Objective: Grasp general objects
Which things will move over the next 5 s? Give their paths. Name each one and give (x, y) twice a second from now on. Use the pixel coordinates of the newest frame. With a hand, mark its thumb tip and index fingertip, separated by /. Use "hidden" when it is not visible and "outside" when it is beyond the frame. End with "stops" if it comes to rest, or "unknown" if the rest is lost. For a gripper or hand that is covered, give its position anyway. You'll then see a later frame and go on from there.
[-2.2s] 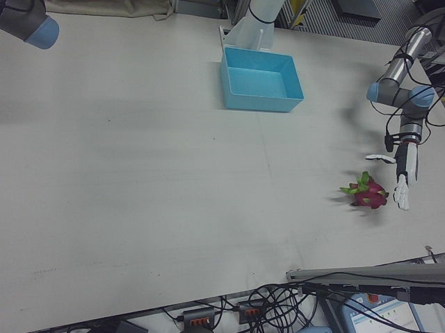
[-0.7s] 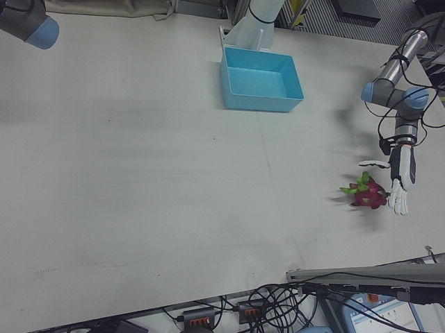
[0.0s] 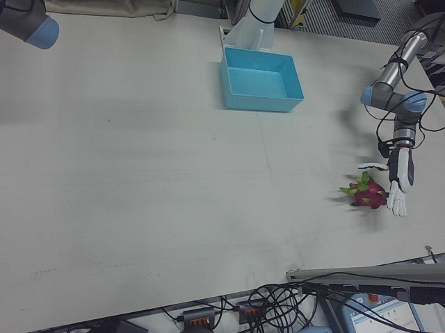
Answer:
pink dragon fruit: (368, 192) (367, 192) (365, 192) (364, 189) (364, 185) (364, 180) (365, 180) (366, 176) (366, 170) (366, 165) (360, 162)
five-fingered robot hand: (358, 166)/(389, 207) (355, 171)/(386, 210) (350, 170)/(381, 210) (348, 169)/(375, 206) (349, 168)/(368, 200) (350, 167)/(362, 194) (359, 174)/(367, 192) (364, 174)/(370, 189) (367, 170)/(371, 184) (370, 167)/(372, 179) (363, 164)/(364, 176)

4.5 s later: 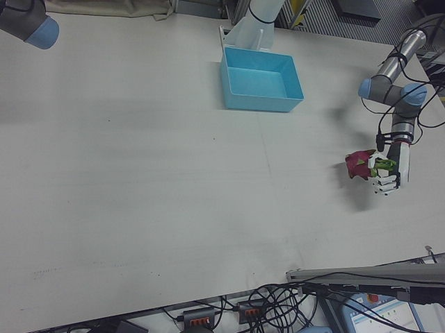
pink dragon fruit: (366, 164) (359, 162) (353, 160) (350, 144) (347, 128) (345, 114) (346, 103) (344, 94) (343, 86) (341, 79) (340, 72)
five-fingered robot hand: (370, 166)/(372, 179) (362, 163)/(364, 176) (355, 160)/(355, 173) (351, 143)/(351, 156) (347, 125)/(346, 139) (344, 108)/(343, 123) (344, 96)/(342, 110) (342, 86)/(339, 99) (339, 76)/(335, 89) (337, 69)/(333, 82) (336, 62)/(331, 75)

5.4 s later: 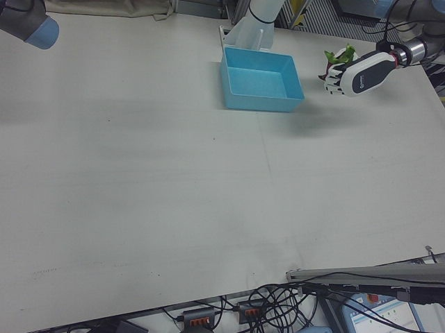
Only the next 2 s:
pink dragon fruit: (339, 67) (334, 64) (316, 57) (301, 46) (290, 73)
five-fingered robot hand: (334, 56)/(330, 69) (329, 53)/(324, 66) (312, 45)/(306, 58) (308, 32)/(285, 46) (305, 19)/(267, 55)

